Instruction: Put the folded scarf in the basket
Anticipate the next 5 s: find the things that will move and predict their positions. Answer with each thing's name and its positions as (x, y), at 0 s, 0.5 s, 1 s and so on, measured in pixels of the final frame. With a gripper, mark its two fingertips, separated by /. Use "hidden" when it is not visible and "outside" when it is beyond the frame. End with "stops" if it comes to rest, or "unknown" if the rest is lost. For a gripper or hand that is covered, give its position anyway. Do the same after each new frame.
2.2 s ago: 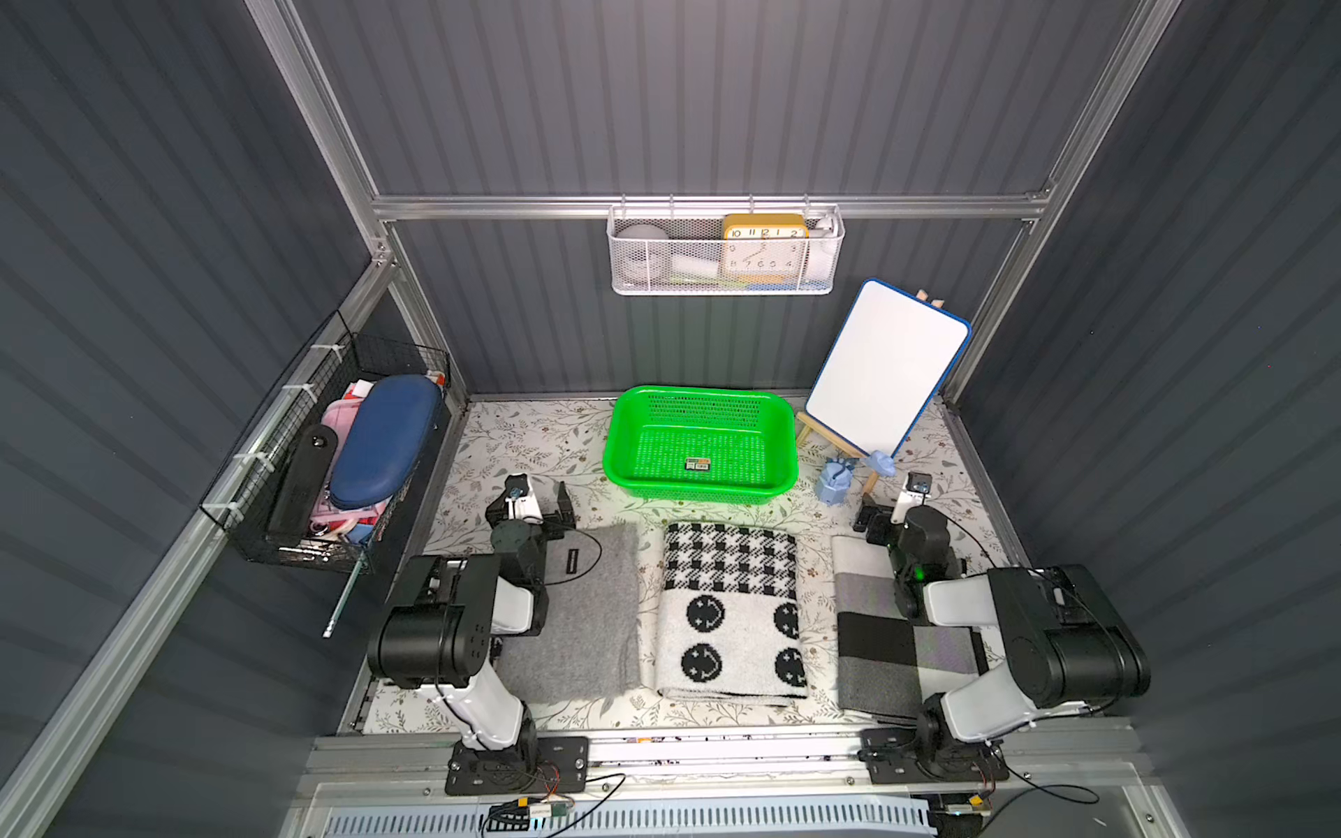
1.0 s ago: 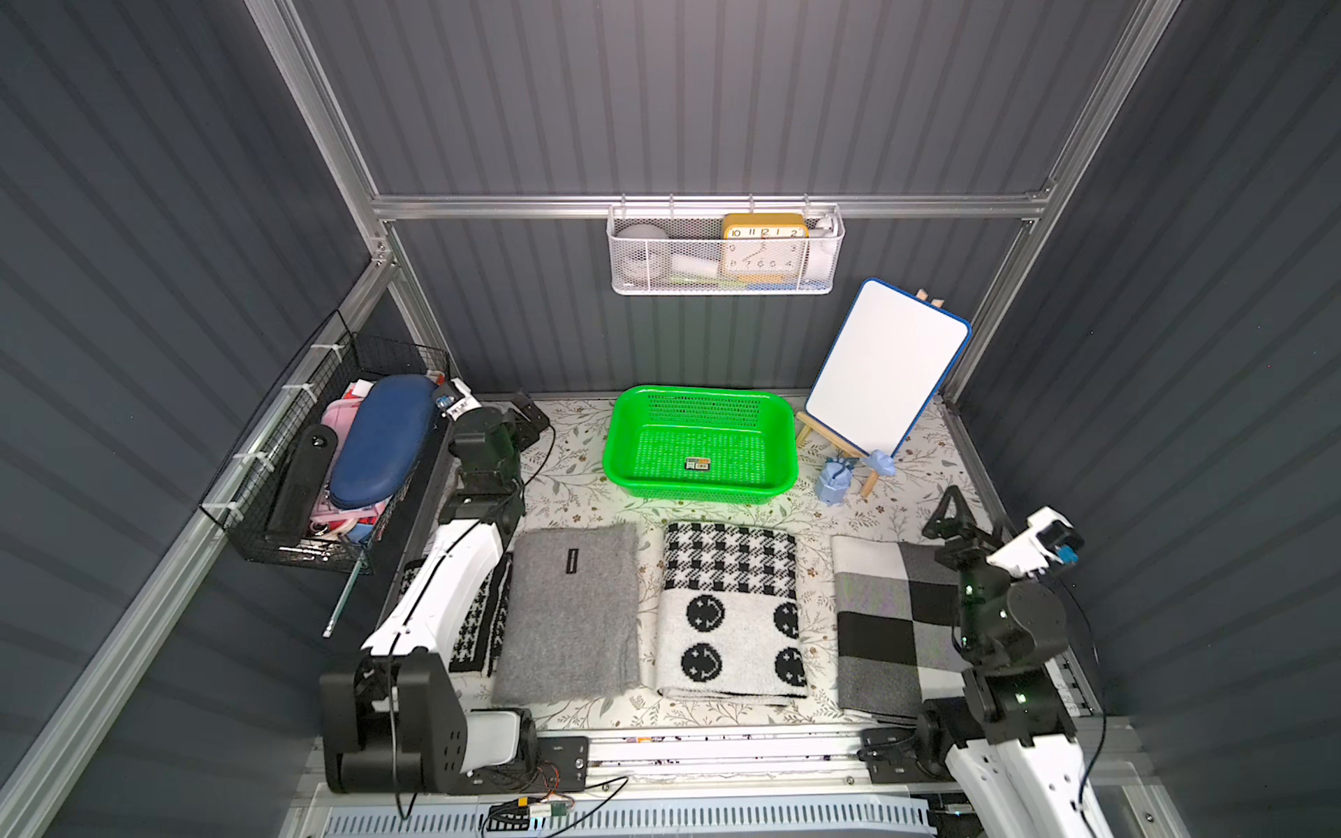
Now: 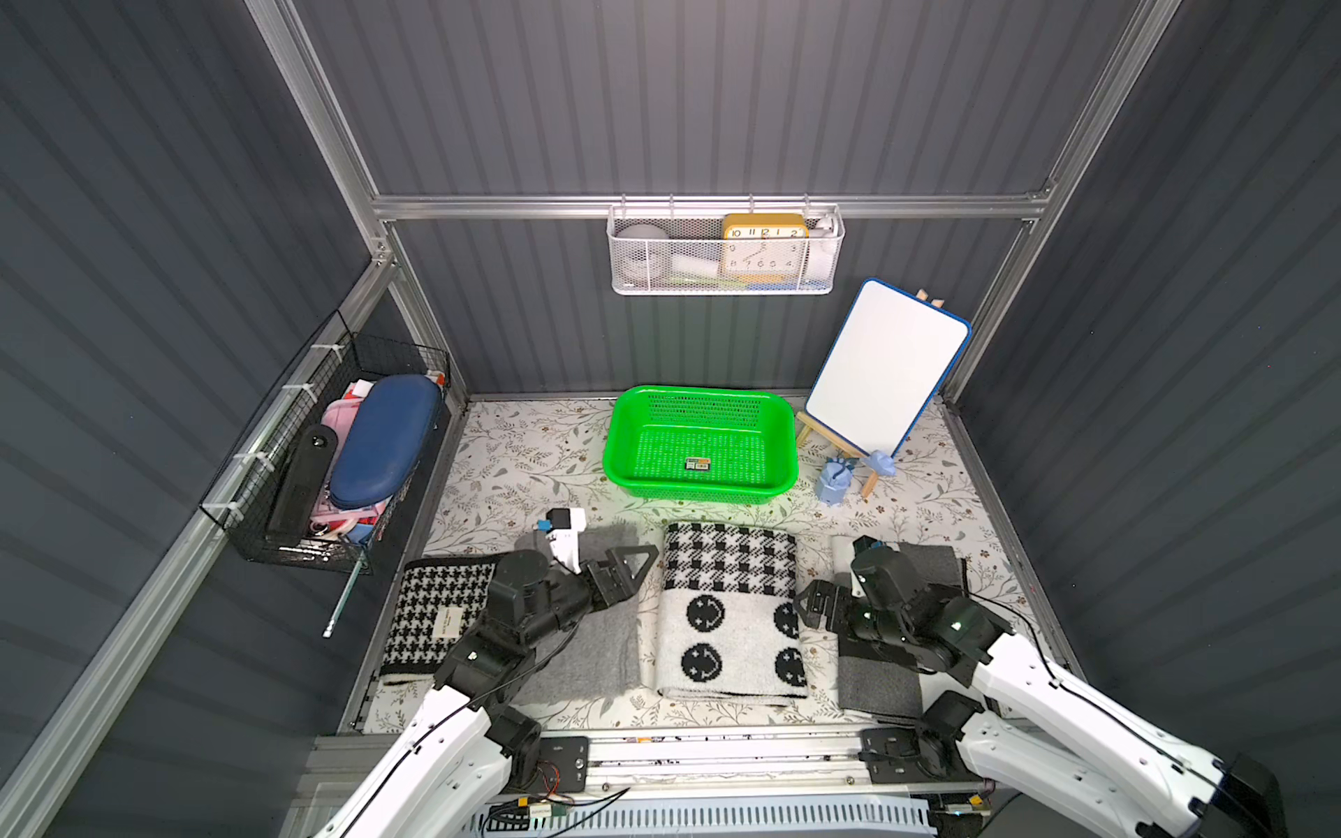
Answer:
robot's left gripper: (624, 560)/(654, 549) (675, 624)/(712, 609) (670, 626)/(707, 611) (664, 628)/(701, 615) (677, 629)/(683, 628) (687, 569)/(699, 567) (667, 530)/(712, 522) (668, 592)/(709, 581) (657, 642)/(698, 625) (662, 609)/(703, 589) (664, 558)/(705, 541)
robot's right gripper: (796, 601)/(841, 613) (792, 585)/(829, 603) (772, 579)/(804, 597) (766, 583)/(787, 595) (777, 593)/(779, 593) (785, 625)/(787, 626) (797, 608)/(830, 618) (824, 589)/(850, 601) (806, 579)/(827, 585) (794, 611)/(814, 614) (812, 619)/(841, 624)

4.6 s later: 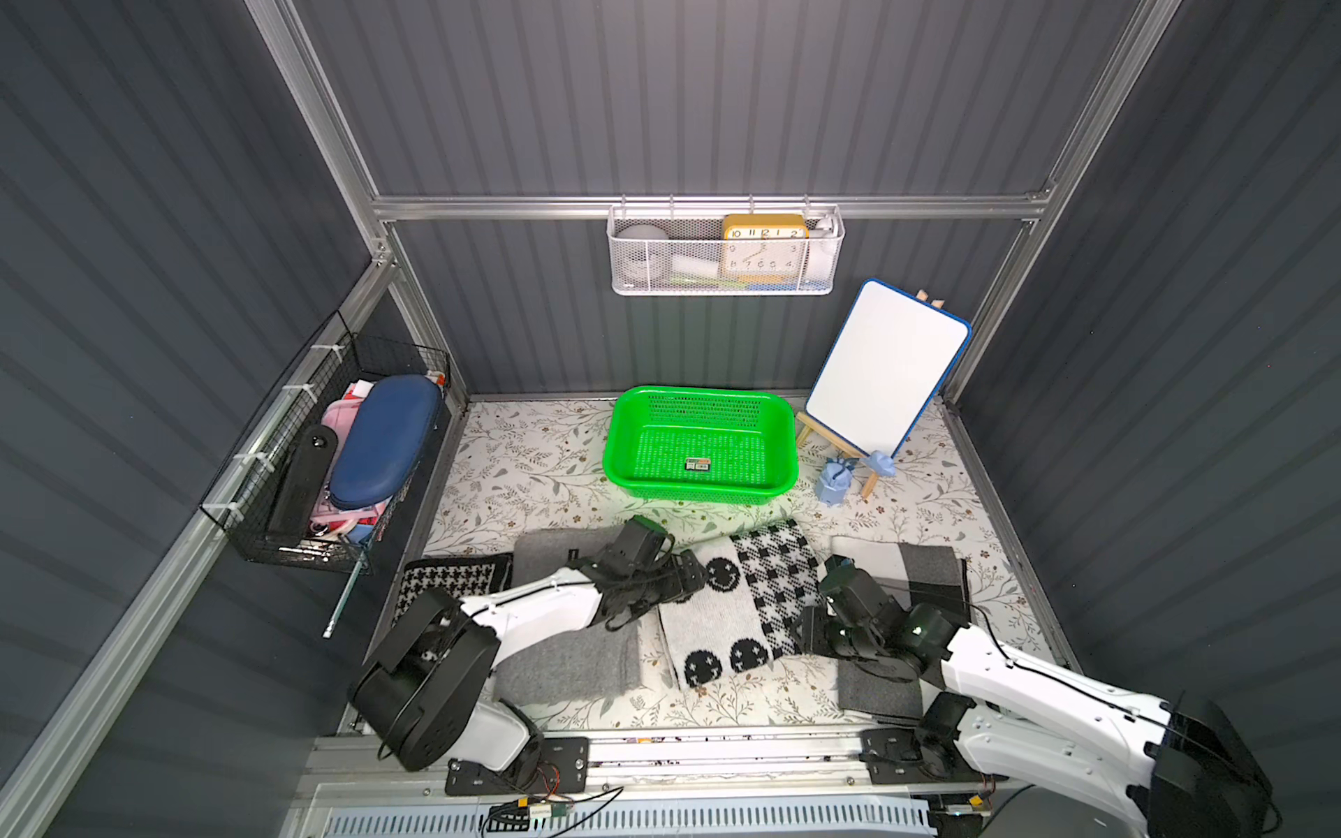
smiley and houndstooth scarf: (742, 601) (746, 591) (746, 591) (746, 591) (746, 591) (737, 593) (734, 585) (734, 524) (715, 462) (705, 431) (703, 433)
robot's left gripper: (663, 592)/(705, 574) (662, 556)/(704, 540) (657, 581)/(698, 567) (664, 579)/(701, 566) (668, 578)/(701, 567) (685, 574)/(686, 573) (688, 551)/(690, 550) (698, 486)/(701, 485) (665, 420)/(668, 419) (652, 404)/(654, 403) (655, 406)/(658, 406)
robot's right gripper: (792, 628)/(812, 631) (834, 596)/(862, 606) (823, 577)/(848, 592) (812, 572)/(832, 583) (806, 575)/(826, 586) (798, 584)/(799, 584) (799, 583)/(800, 584) (797, 525)/(799, 526) (787, 446)/(789, 446) (773, 422)/(775, 422) (767, 428)/(769, 428)

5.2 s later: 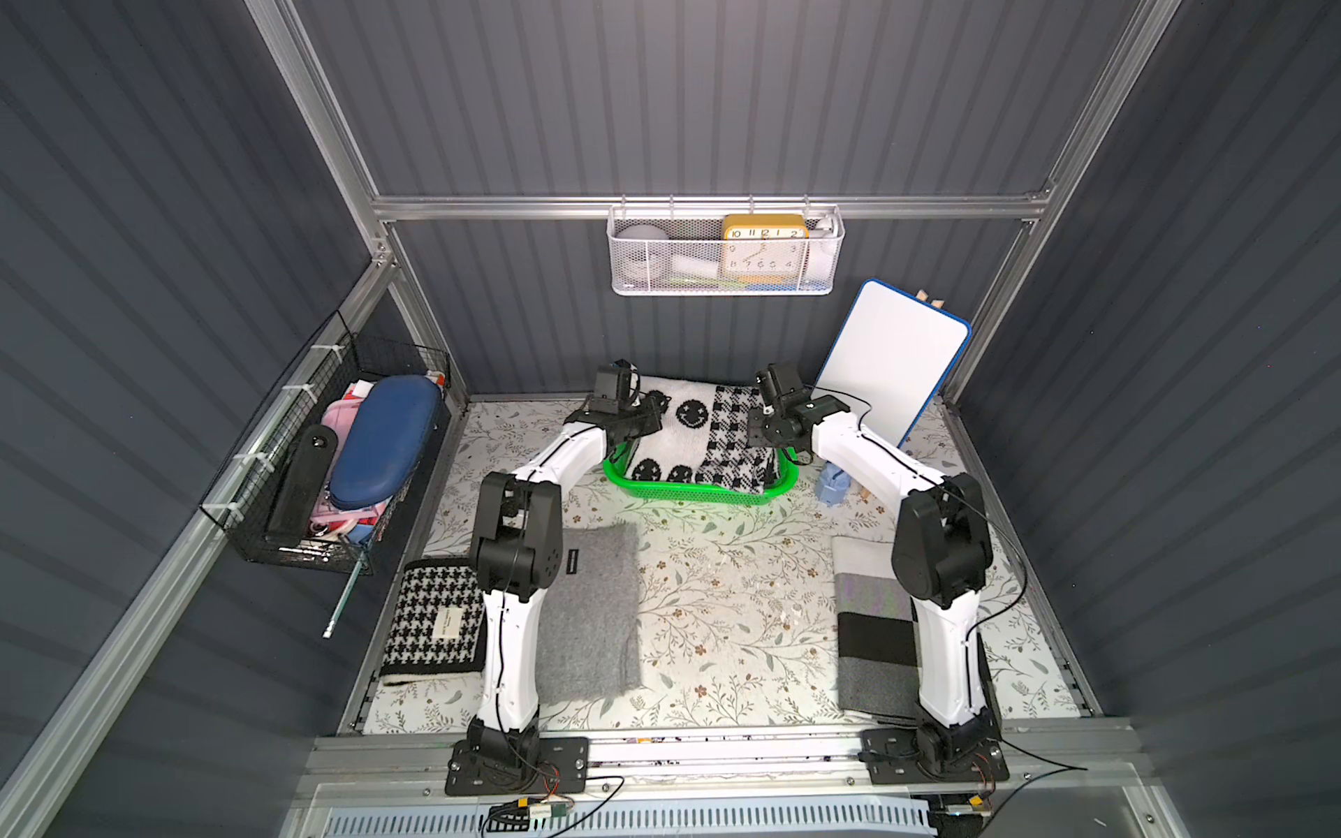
plain grey scarf: (568, 612) (568, 612) (568, 612) (568, 612) (568, 612) (568, 612) (568, 612) (568, 612) (574, 611) (625, 603) (694, 603)
robot's left gripper: (655, 415)/(657, 414) (651, 418)/(653, 418) (639, 420)/(655, 416) (629, 408)/(662, 398) (613, 430)/(649, 420) (593, 508)/(627, 493) (580, 533)/(612, 515) (573, 538)/(605, 518) (571, 544)/(603, 522) (589, 547)/(619, 528) (612, 558)/(641, 540)
robot's right gripper: (762, 430)/(764, 430) (759, 434)/(761, 434) (751, 435)/(762, 435) (750, 436)/(775, 434) (699, 484)/(726, 479) (663, 561)/(693, 555) (635, 588)/(667, 584) (615, 583)/(648, 582) (623, 571)/(632, 572) (702, 579)/(703, 579) (795, 590)/(827, 596)

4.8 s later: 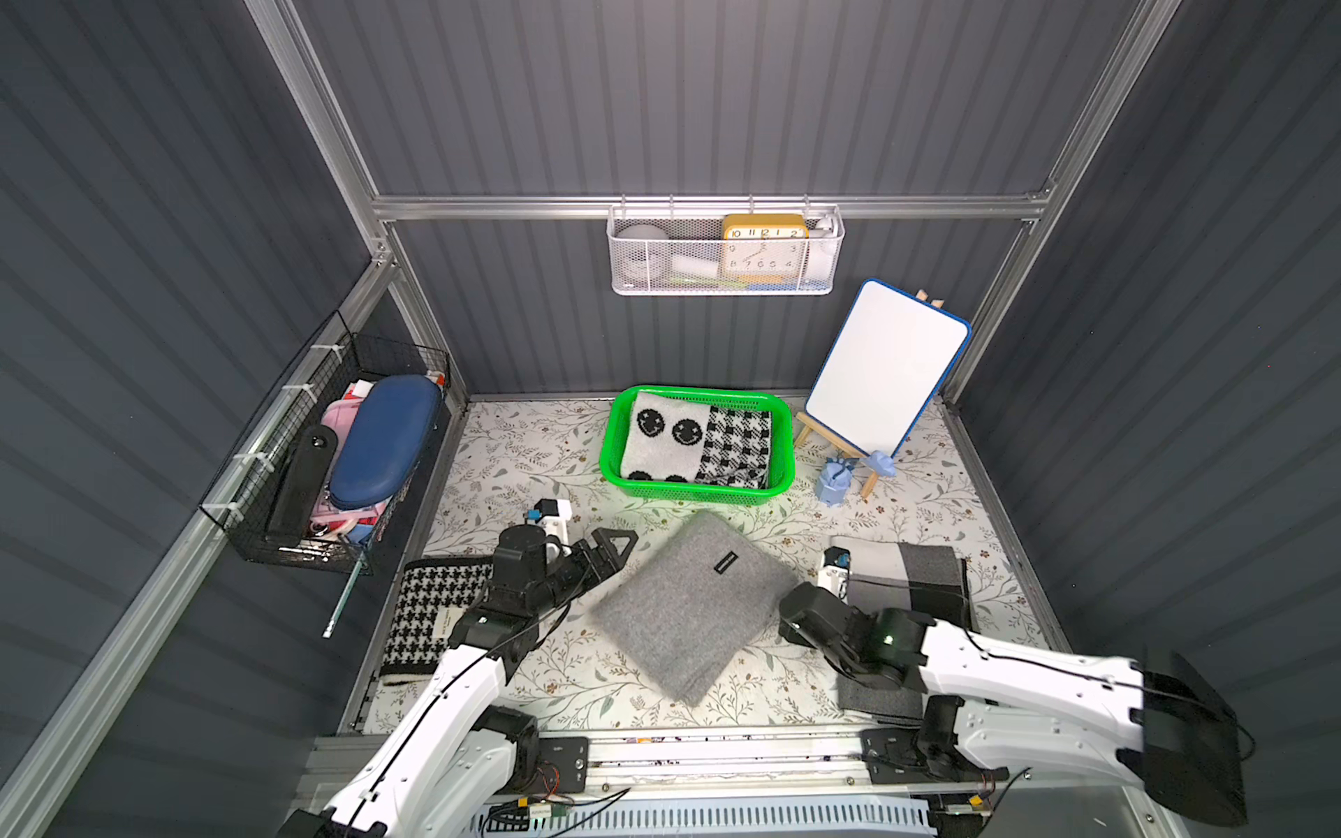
robot's left gripper: (606, 554)/(633, 536) (628, 587)/(661, 569) (614, 612)/(650, 590) (613, 615)/(649, 592) (633, 574)/(670, 554) (610, 552)/(650, 534) (598, 605)/(636, 581) (612, 624)/(647, 598) (620, 620)/(652, 594) (633, 613)/(649, 600) (644, 581)/(645, 580)
robot's right gripper: (781, 603)/(811, 610) (798, 566)/(828, 573) (767, 575)/(794, 578) (786, 603)/(787, 603) (787, 637)/(803, 640) (807, 606)/(842, 614) (787, 567)/(821, 576) (770, 584)/(804, 592) (753, 582)/(786, 592) (744, 598)/(756, 602) (747, 602)/(750, 603)

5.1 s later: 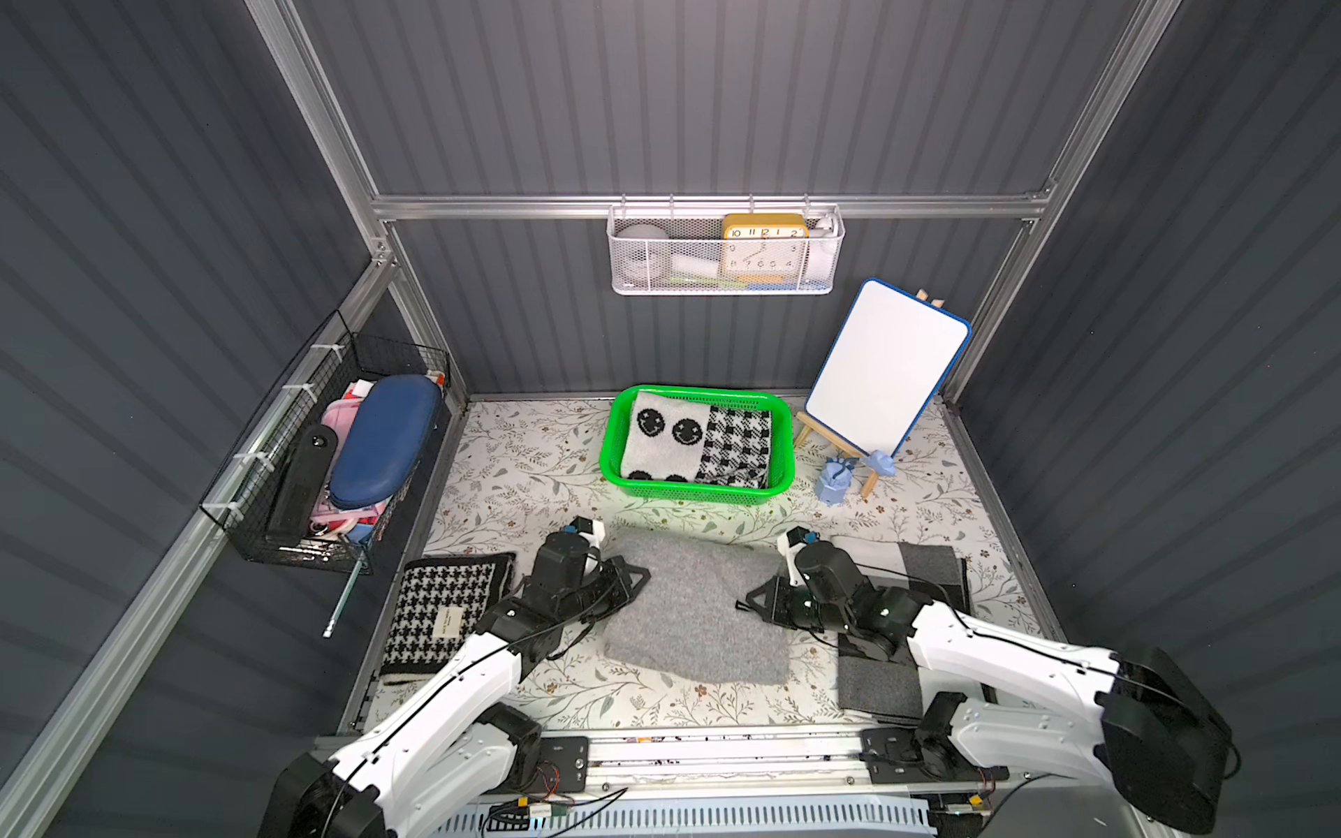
plain grey scarf: (696, 603) (697, 546) (699, 488) (699, 441) (698, 422) stops
robot's left gripper: (644, 574)/(645, 573) (648, 528)/(650, 527) (650, 466)/(651, 465) (643, 403)/(645, 403) (648, 384)/(650, 383) (650, 399)/(655, 398) (633, 401)/(669, 388) (597, 440)/(639, 424) (639, 537)/(678, 524) (810, 607)/(851, 612) (844, 654)/(884, 660)
robot's right gripper: (749, 599)/(751, 599) (760, 558)/(762, 558) (759, 498)/(762, 499) (755, 438)/(758, 439) (746, 416)/(749, 416) (743, 414)/(749, 415) (741, 403)/(769, 405) (726, 458)/(754, 459) (811, 557)/(837, 563) (883, 590)/(907, 602) (904, 601)/(927, 616)

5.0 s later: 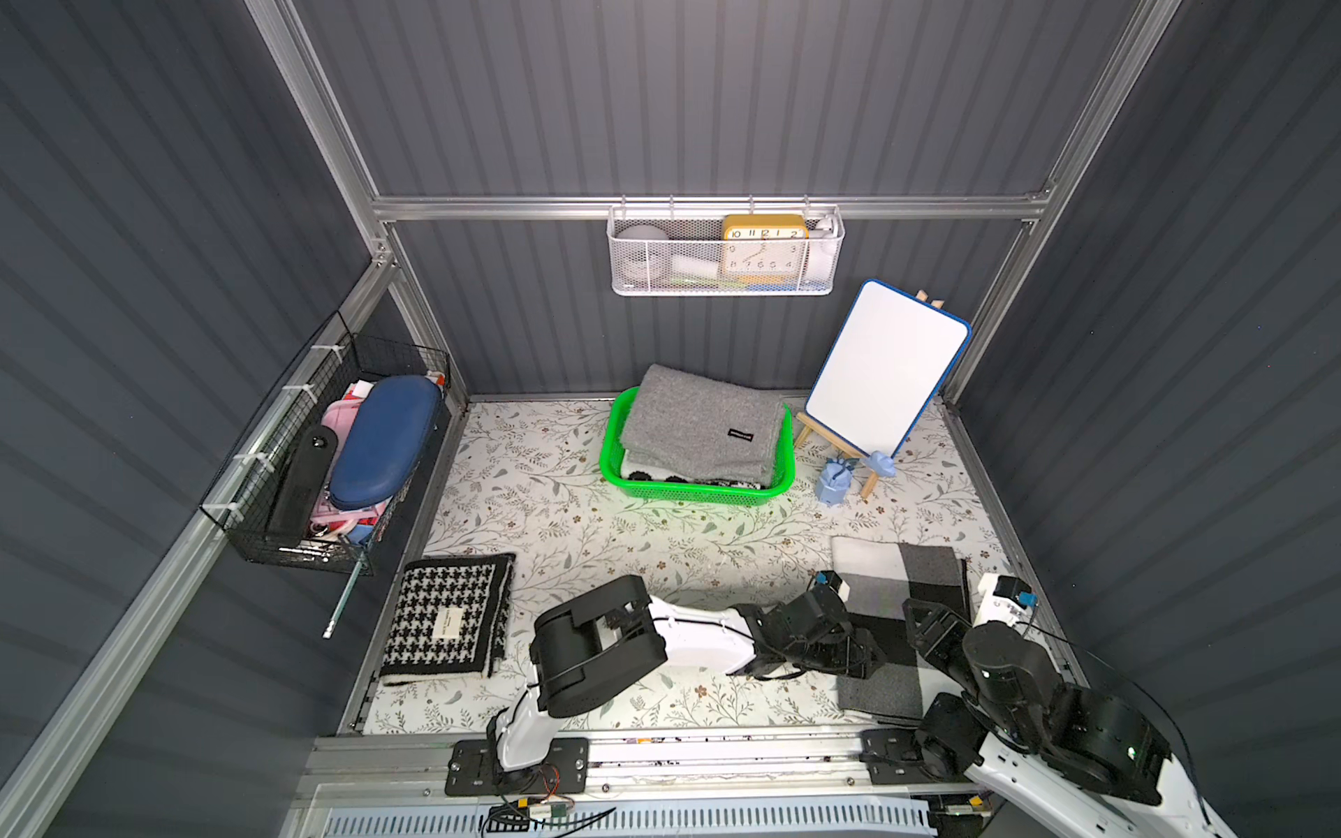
black and grey checkered scarf: (905, 626) (905, 626) (880, 626) (782, 626) (782, 626) (782, 626) (773, 618) (742, 605) (740, 606) (731, 610) (729, 614)
robot's left gripper: (845, 654)/(885, 660) (840, 664)/(868, 666) (831, 666)/(831, 666) (662, 595)/(705, 583) (692, 675)/(731, 654) (720, 701)/(746, 682) (709, 632)/(711, 630) (620, 583)/(646, 552) (626, 594)/(656, 567) (617, 590)/(650, 562) (616, 574)/(651, 551)
robot's right gripper: (903, 601)/(927, 616) (907, 603)/(930, 619) (900, 601)/(924, 617) (847, 595)/(874, 606) (825, 596)/(852, 606) (830, 597)/(857, 608) (833, 602)/(860, 613) (836, 601)/(866, 612) (826, 609)/(851, 619) (813, 645)/(819, 647) (812, 610)/(850, 621)

